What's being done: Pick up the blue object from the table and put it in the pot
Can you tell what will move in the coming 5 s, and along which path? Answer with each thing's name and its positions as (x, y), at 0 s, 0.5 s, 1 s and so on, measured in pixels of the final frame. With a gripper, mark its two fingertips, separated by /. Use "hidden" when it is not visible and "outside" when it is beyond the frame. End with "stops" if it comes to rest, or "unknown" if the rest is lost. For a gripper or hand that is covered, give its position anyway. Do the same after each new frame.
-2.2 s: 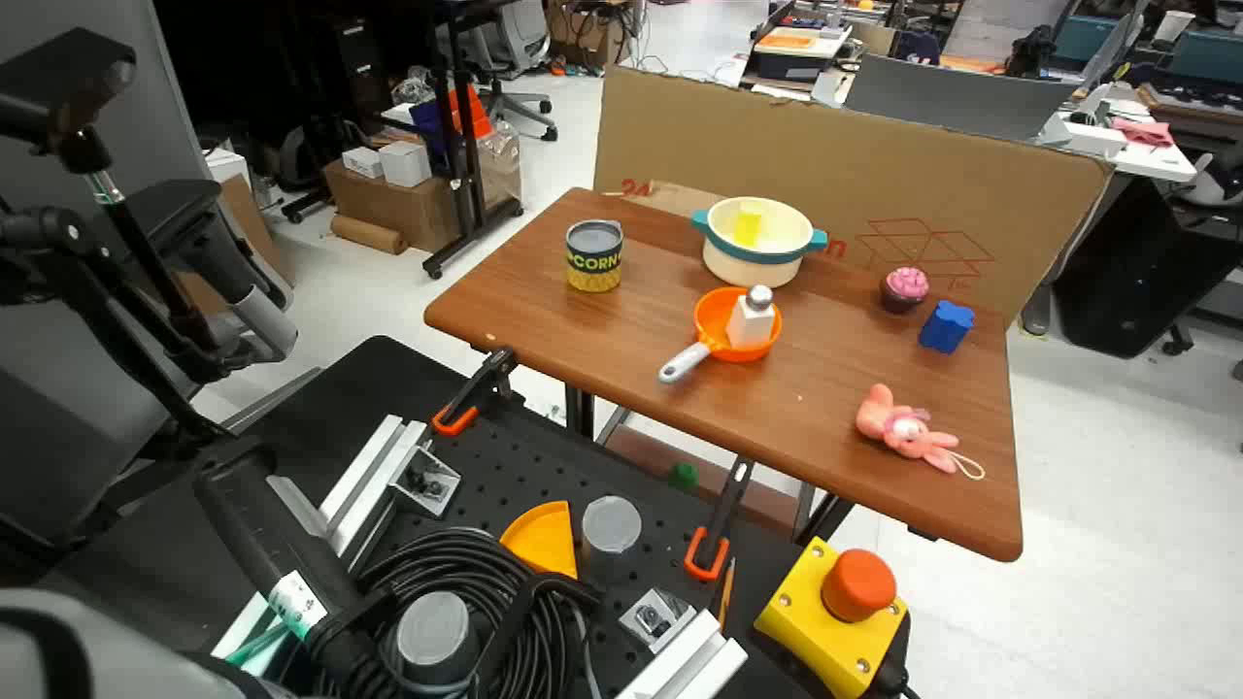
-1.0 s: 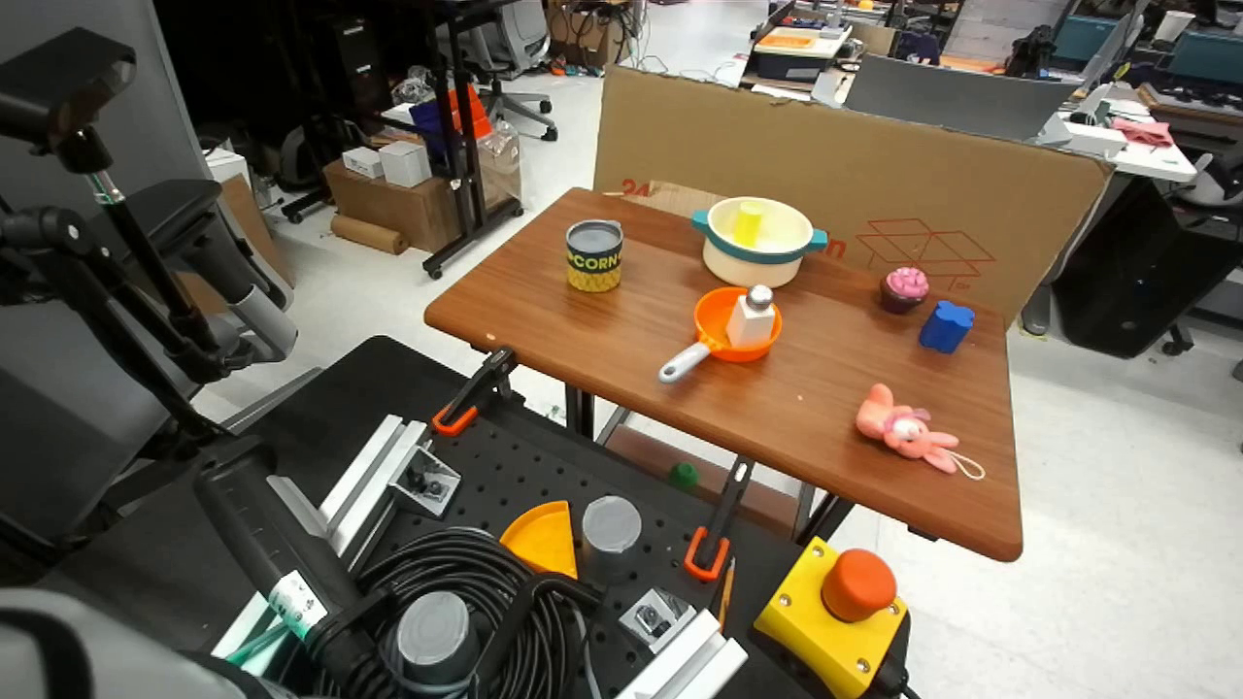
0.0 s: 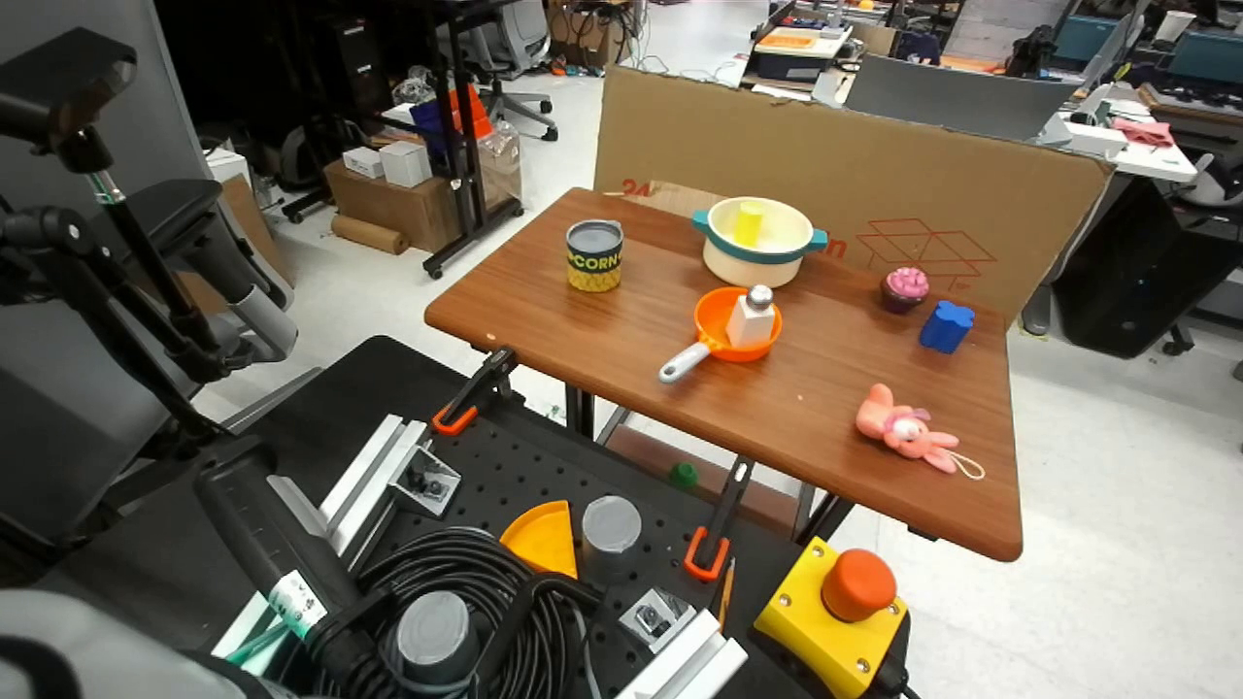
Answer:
gripper: outside outside outside outside outside outside outside outside outside outside/(1170, 15) (1183, 71)/(1064, 36)

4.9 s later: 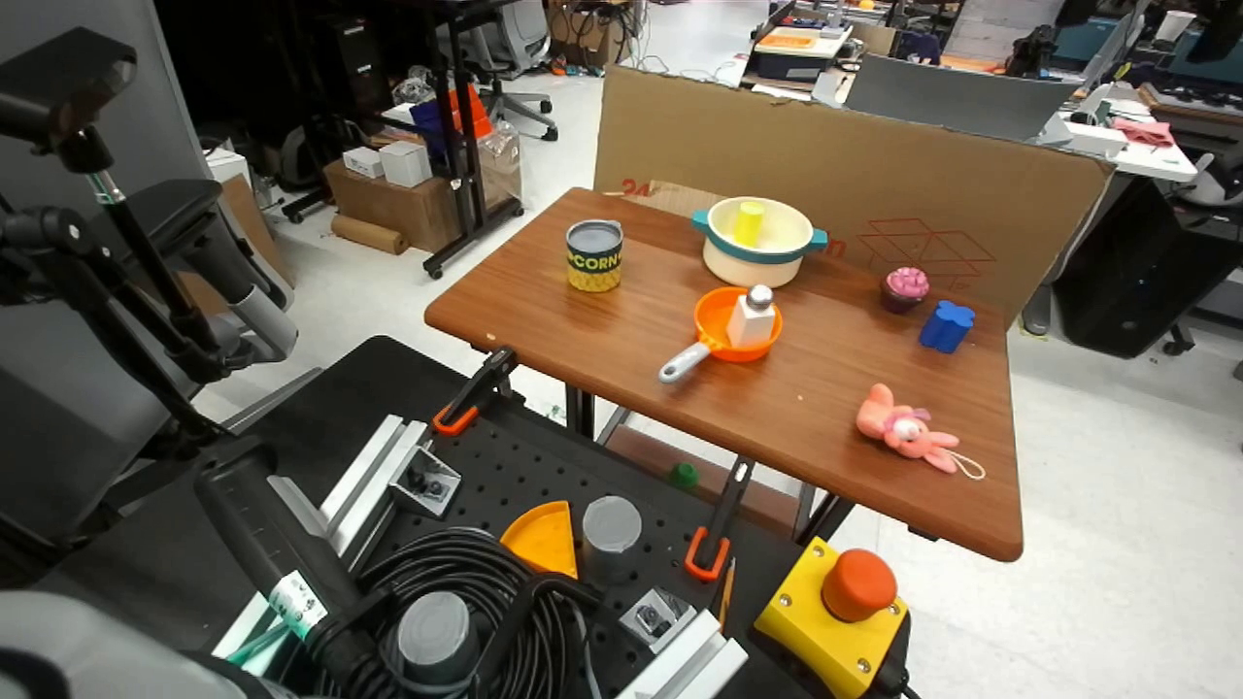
gripper: (1208, 62)/(1081, 30) (1134, 73)/(1023, 26) (1132, 67)/(1010, 10) (1207, 72)/(1060, 31) (1211, 81)/(1061, 41) (1180, 148)/(1040, 102) (1160, 185)/(1026, 136) (1169, 181)/(1037, 133) (1181, 174)/(1055, 127) (1195, 162)/(1076, 115) (1173, 187)/(1063, 137)

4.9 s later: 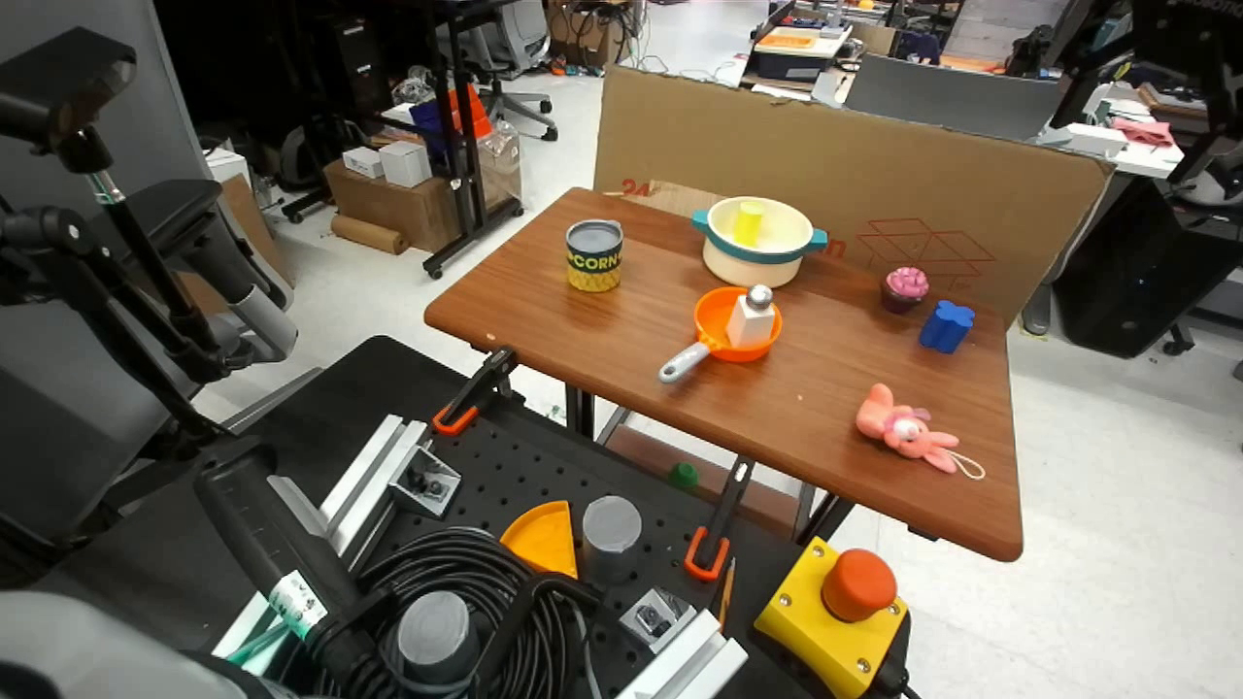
gripper: (1178, 180)/(1067, 131) (1130, 236)/(1029, 184) (1088, 247)/(997, 192) (1084, 176)/(997, 124) (1092, 181)/(1003, 131) (1127, 252)/(1027, 199) (1104, 317)/(1003, 261) (1090, 293)/(992, 238) (1082, 265)/(985, 210) (1075, 273)/(981, 218) (1064, 288)/(980, 235)

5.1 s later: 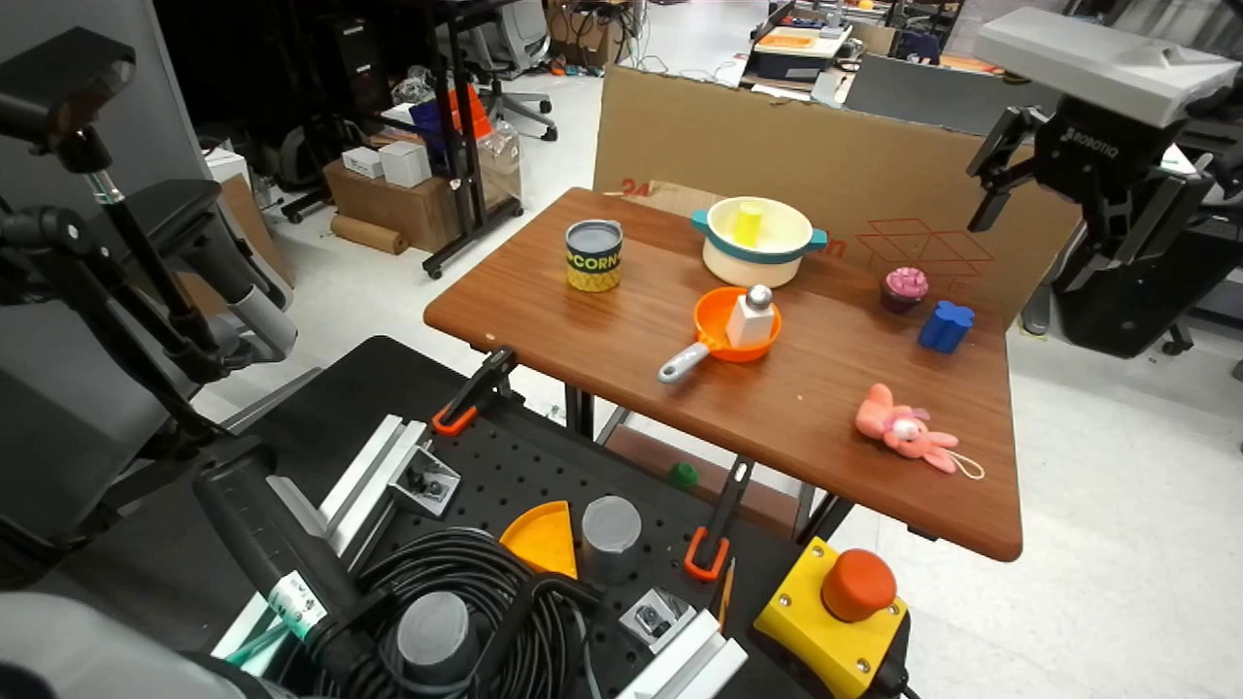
gripper: (1065, 288)/(981, 236) (1068, 290)/(985, 241) (1048, 308)/(969, 260) (1020, 309)/(952, 262) (1012, 311)/(948, 264) (1011, 325)/(947, 279) (1013, 327)/(950, 281) (1010, 322)/(945, 277) (1009, 325)/(943, 280) (986, 324)/(951, 300) (970, 315)/(969, 315)

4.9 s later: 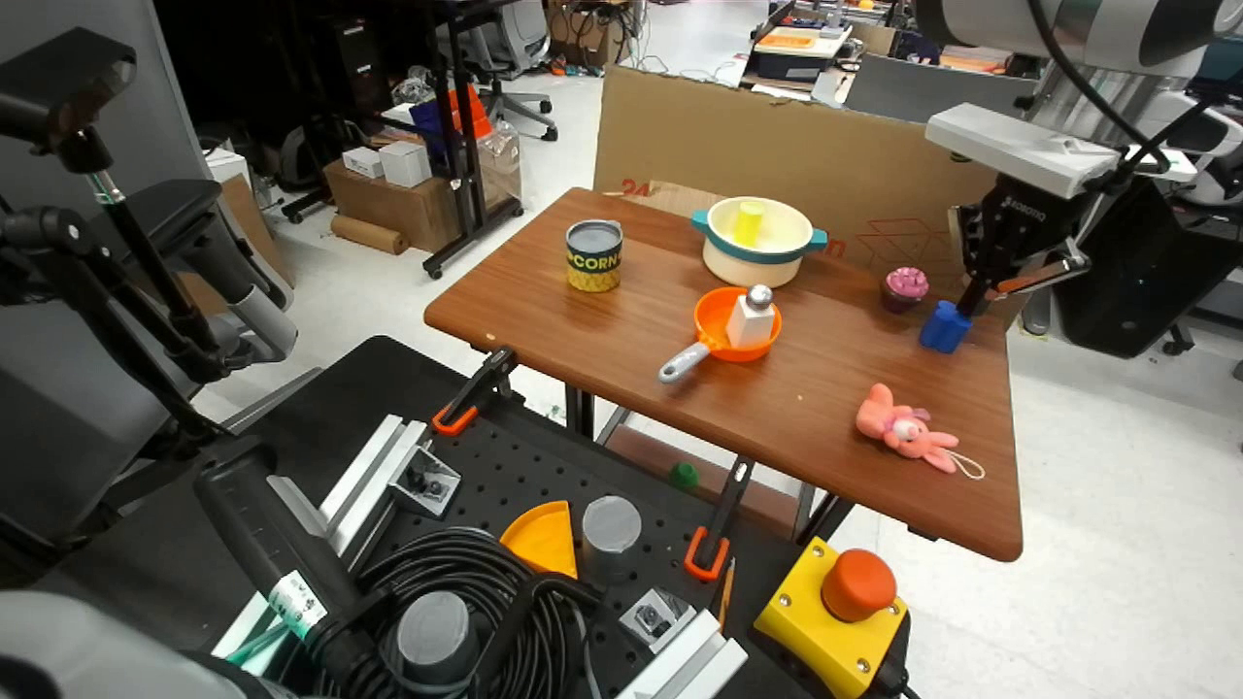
gripper: (972, 317)/(966, 313) (982, 322)/(958, 306) (1007, 329)/(943, 289) (1008, 338)/(937, 294) (1006, 340)/(935, 296) (1002, 346)/(932, 302) (984, 348)/(945, 324) (983, 346)/(946, 325) (988, 336)/(951, 315) (993, 325)/(951, 305) (978, 321)/(933, 302)

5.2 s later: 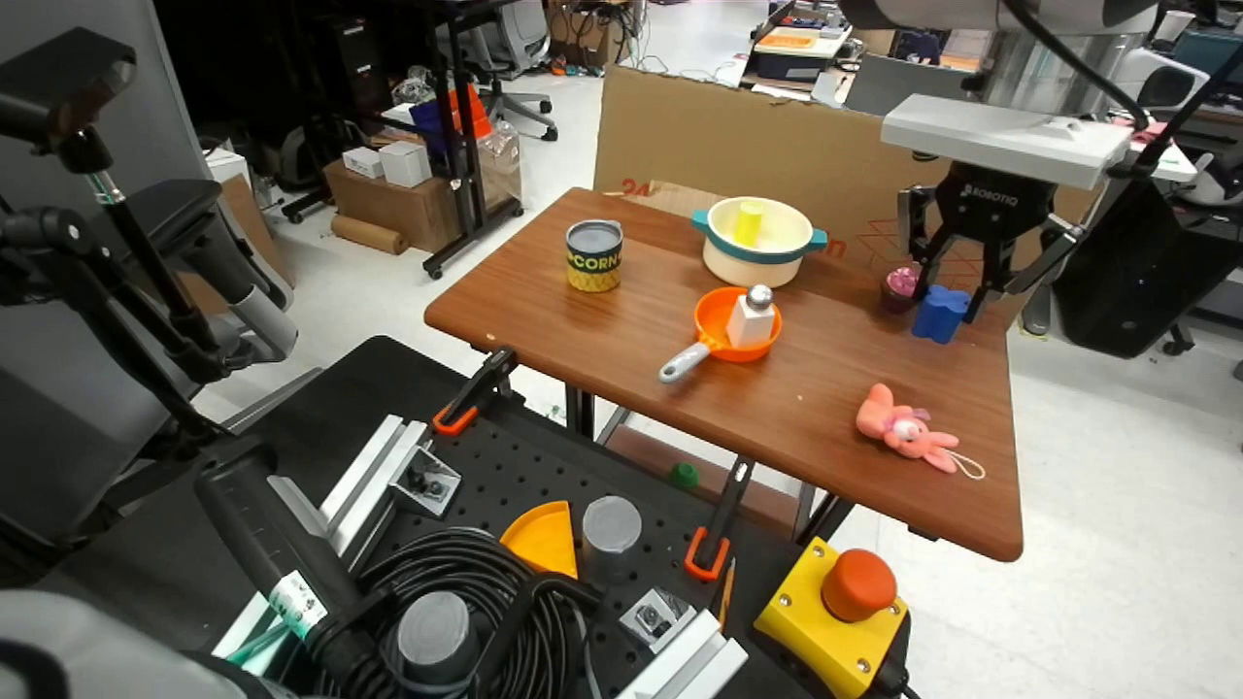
blue block: (940, 315) (908, 313) (893, 301) (882, 284) (866, 277) (845, 262) (823, 247) (802, 232) (799, 211) (793, 188) (787, 188)
gripper: (968, 319)/(922, 301) (934, 317)/(888, 301) (922, 304)/(875, 288) (910, 287)/(864, 271) (893, 281)/(849, 265) (873, 238)/(832, 224) (846, 218)/(806, 206) (825, 235)/(786, 223) (824, 215)/(785, 204) (818, 178)/(781, 168) (810, 185)/(775, 175)

